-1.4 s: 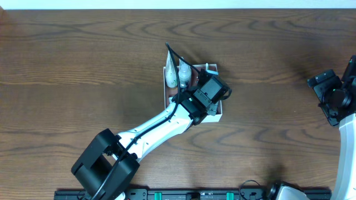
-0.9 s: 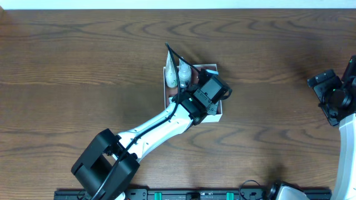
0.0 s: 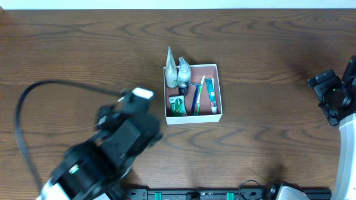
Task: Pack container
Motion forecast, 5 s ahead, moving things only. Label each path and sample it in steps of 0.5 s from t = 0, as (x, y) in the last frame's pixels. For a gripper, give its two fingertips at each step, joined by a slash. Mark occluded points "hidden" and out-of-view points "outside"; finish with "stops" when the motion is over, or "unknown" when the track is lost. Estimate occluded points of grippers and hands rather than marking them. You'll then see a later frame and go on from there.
robot's left gripper: (117, 105)/(152, 114) (108, 119)/(144, 125) (120, 114)/(155, 118) (108, 93)/(140, 89) (86, 105)/(117, 99) (90, 111)/(118, 105) (93, 114)/(120, 109) stops
robot's right gripper: (316, 82)/(331, 109) (316, 82)/(331, 109) (316, 82)/(331, 109) (316, 82)/(331, 109) (316, 82)/(331, 109) (316, 82)/(331, 109) (316, 82)/(331, 109) (316, 82)/(331, 109) (316, 81)/(331, 109) (288, 87)/(311, 109) (282, 94)/(316, 97)

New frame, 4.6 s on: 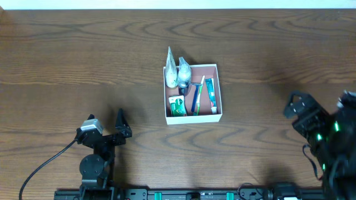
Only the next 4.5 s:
robot's right gripper: (292, 91)/(315, 113) (278, 96)/(313, 96) (265, 106)/(297, 105) (261, 110)/(292, 108) (258, 112)/(289, 110) stops

